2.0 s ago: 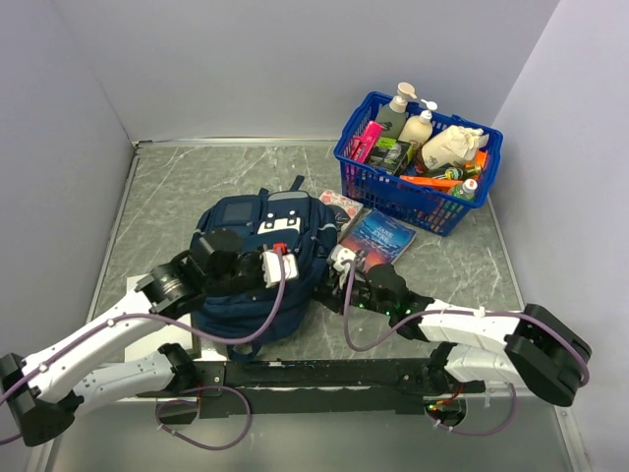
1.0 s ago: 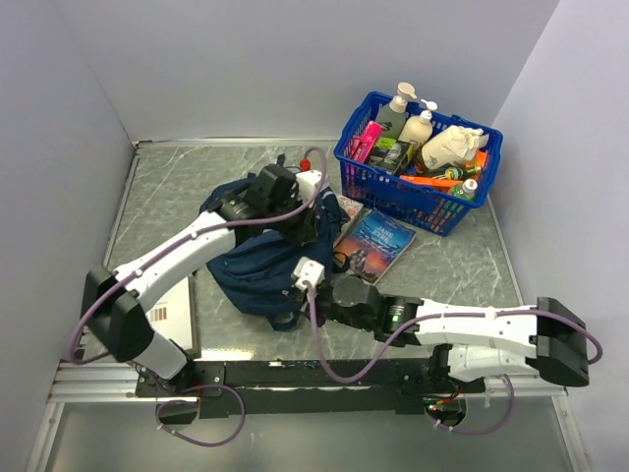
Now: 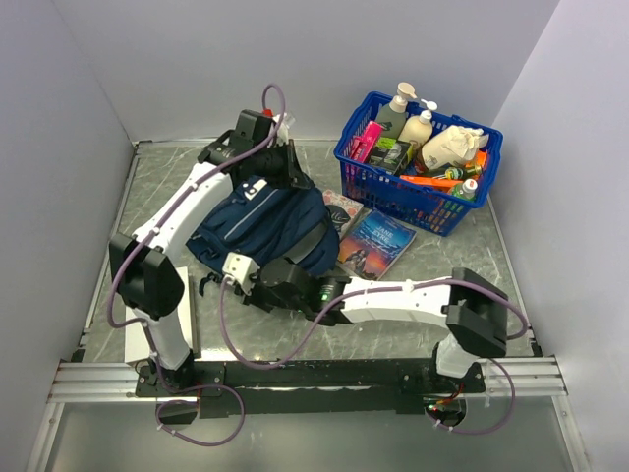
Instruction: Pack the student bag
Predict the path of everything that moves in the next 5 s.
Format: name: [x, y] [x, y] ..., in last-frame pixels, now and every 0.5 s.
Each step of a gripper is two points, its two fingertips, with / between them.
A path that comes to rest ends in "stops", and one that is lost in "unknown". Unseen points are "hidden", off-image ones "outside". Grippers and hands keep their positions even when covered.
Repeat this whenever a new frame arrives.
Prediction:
navy blue backpack: [264, 228] [255, 219] [259, 218] [245, 238] [228, 226] stops
blue Jane Eyre book: [374, 246] [374, 246] [374, 246] [374, 246] [374, 246] [374, 246] [371, 245] [368, 245] [365, 244] [365, 243] [341, 250]
robot's left gripper: [307, 184]/[307, 184] [296, 172]/[296, 172] [293, 169]/[293, 169] [271, 195]/[271, 195] [249, 183]/[249, 183] [249, 184]/[249, 184] [255, 189]/[255, 189] [259, 196]/[259, 196] stops
robot's right gripper: [240, 294]/[241, 292] [216, 281]/[217, 278] [250, 306]/[256, 290] [280, 277]/[290, 268] [337, 257]/[365, 260] [377, 271]/[402, 286] [374, 261]/[388, 272] [372, 253]/[385, 262] [375, 258]/[377, 259] [374, 247]/[374, 247] [349, 230]/[349, 230]

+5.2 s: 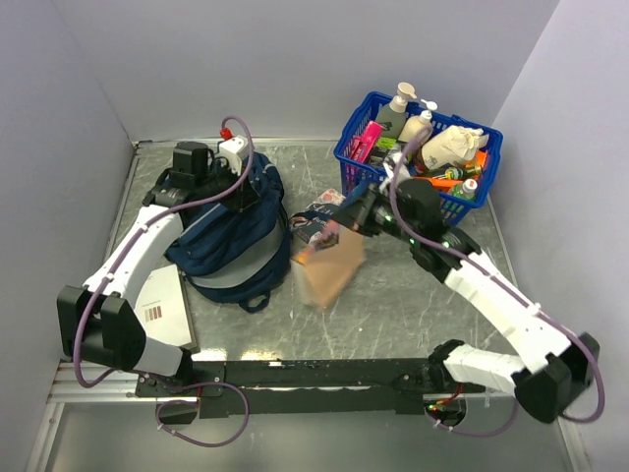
navy blue backpack: [229, 229] [225, 230] [215, 226] [214, 228] [219, 230] [223, 232] [225, 233] [227, 233] stops
blue Jane Eyre book: [331, 253] [284, 248] [265, 248] [262, 265] [264, 267] [263, 266] [253, 256] [256, 257] [256, 257] [251, 255] [246, 253]
robot's left gripper: [261, 197]/[261, 197] [258, 198]/[258, 198] [238, 183]/[238, 183] [242, 193]/[242, 193] [246, 194]/[246, 194] [260, 205]/[260, 205] [262, 209]/[262, 209] [261, 197]/[261, 197] stops
robot's right gripper: [332, 215]/[332, 215] [276, 209]/[276, 209] [245, 199]/[245, 199] [270, 272]/[292, 274] [282, 287]/[308, 290] [267, 279]/[283, 286] [252, 244]/[253, 245] [247, 261]/[258, 265] [274, 277]/[274, 277] [240, 282]/[240, 282] [277, 255]/[277, 255]

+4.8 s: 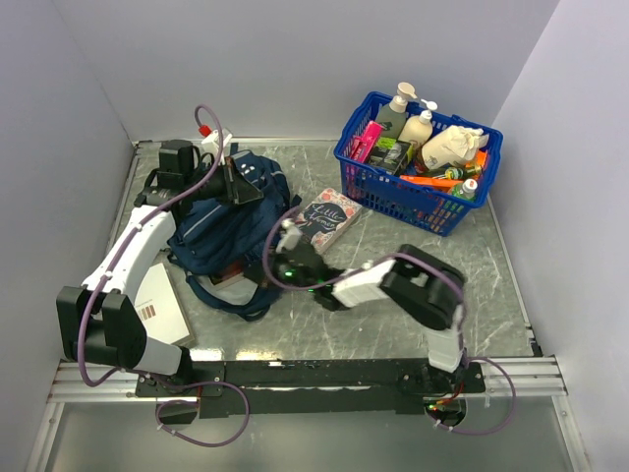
navy blue backpack: [231, 233] [232, 233] [233, 234] [234, 235] [234, 235] [234, 237] [237, 236] [240, 235] [242, 232] [244, 231] [253, 226]
blue Jane Eyre book: [246, 253] [246, 254] [246, 255] [248, 258] [245, 259] [234, 264] [237, 264] [240, 263] [245, 258] [247, 257] [247, 247]
robot's right gripper: [243, 272]/[244, 272] [296, 249]/[296, 249] [271, 250]/[271, 250] [301, 264]/[302, 264] [294, 247]/[294, 247] [269, 259]/[269, 259] [294, 249]/[300, 250] [269, 283]/[280, 277] [252, 292]/[255, 290] [243, 282]/[243, 282] [238, 275]/[238, 275]

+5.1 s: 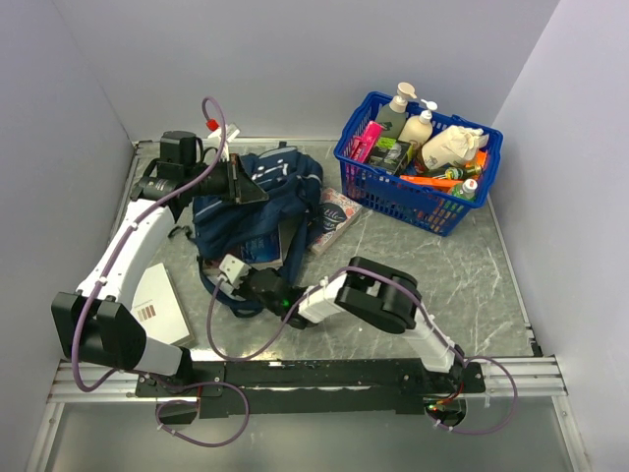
navy blue backpack: [255, 225] [266, 221] [266, 218] [263, 222] [252, 236] [247, 236] [238, 231] stops
blue Jane Eyre book: [247, 246] [252, 237] [253, 231] [250, 231] [244, 238] [250, 242] [235, 236] [234, 236] [234, 238] [237, 245] [237, 244]
floral Little Women book: [325, 220] [325, 220] [325, 220] [325, 220] [325, 220] [325, 220] [325, 220] [325, 220] [322, 217] [325, 223] [340, 257]
robot's left gripper: [268, 196]/[268, 196] [263, 197]/[263, 197] [266, 201]/[266, 201] [245, 201]/[245, 201] [234, 199]/[234, 199] [239, 197]/[239, 197] [239, 201]/[239, 201] [241, 201]/[241, 201] [243, 201]/[243, 201] [236, 188]/[236, 188] [228, 170]/[228, 170]
robot's right gripper: [236, 271]/[236, 271] [239, 257]/[239, 257] [248, 258]/[248, 258] [240, 248]/[240, 248] [255, 267]/[255, 267] [300, 233]/[317, 229] [328, 232]/[345, 235] [330, 234]/[345, 240] [330, 232]/[331, 233] [335, 237]/[335, 237] [358, 274]/[358, 274]

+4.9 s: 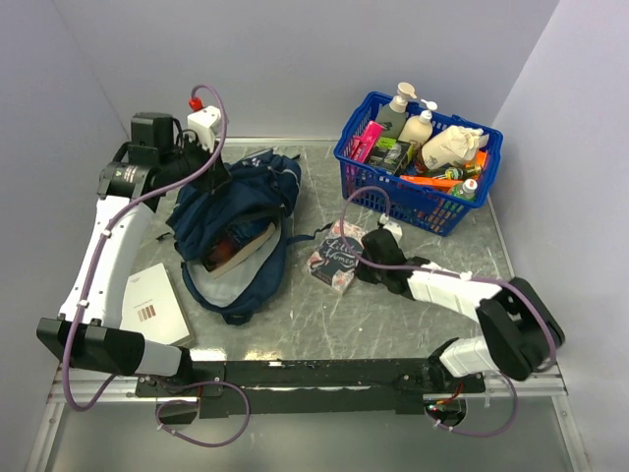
navy blue backpack: [234, 234] [239, 239] [242, 241] [242, 241] [242, 241] [242, 241] [242, 241] [246, 243] [251, 245] [259, 242] [260, 246]
blue Jane Eyre book: [236, 243] [242, 248] [243, 249] [243, 249] [243, 249] [243, 249] [243, 249] [247, 254] [251, 258] [259, 257] [260, 259]
floral Little Women book: [340, 257] [340, 262] [340, 262] [339, 262] [337, 262] [331, 258] [328, 259] [305, 269] [285, 274] [274, 245] [272, 249]
robot's left gripper: [231, 176]/[231, 176] [240, 179]/[240, 179] [254, 191]/[254, 191] [254, 191]/[254, 191] [255, 191]/[255, 191] [253, 192]/[253, 192] [252, 191]/[252, 191] [254, 186]/[254, 186] [259, 187]/[259, 187] [263, 188]/[263, 188] [273, 194]/[273, 194]
robot's right gripper: [356, 271]/[356, 271] [360, 271]/[360, 271] [348, 237]/[357, 239] [347, 266]/[374, 276] [352, 261]/[365, 266] [355, 257]/[355, 257] [351, 251]/[351, 251] [326, 239]/[326, 239] [303, 263]/[303, 263] [292, 235]/[292, 235] [288, 241]/[307, 252]

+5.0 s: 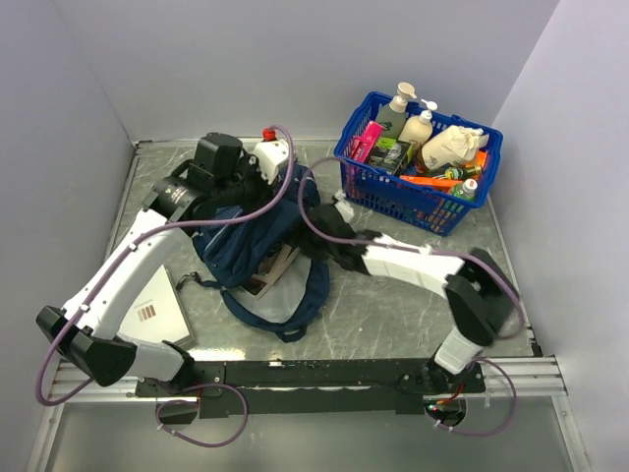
navy blue backpack: [260, 248] [258, 233] [248, 219] stops
blue Jane Eyre book: [260, 261] [260, 243] hidden hidden hidden hidden hidden hidden hidden hidden hidden
floral Little Women book: [272, 251] [270, 232] hidden hidden hidden hidden hidden hidden hidden hidden hidden
white book: [150, 311] [150, 311] [150, 311] [148, 311] [146, 311] [146, 310] [150, 305] [150, 299] [224, 272] [327, 235] [378, 261]
robot's left gripper: [273, 194]/[273, 194] [277, 173]/[278, 174] [217, 165]/[237, 177] [95, 274]/[121, 272] [99, 322]/[121, 318] [111, 330]/[129, 327] [122, 321]/[136, 319] [117, 311]/[135, 310] [67, 211]/[106, 218] [198, 189]/[221, 209] [275, 227]/[291, 254]
robot's right gripper: [286, 239]/[303, 250] [316, 248]/[335, 252] [292, 282]/[314, 272] [213, 296]/[231, 280] [192, 315]/[206, 303] [182, 332]/[195, 320] [183, 329]/[191, 323] [192, 322]/[192, 322] [200, 273]/[200, 273] [335, 244]/[335, 244] [391, 277]/[391, 277]

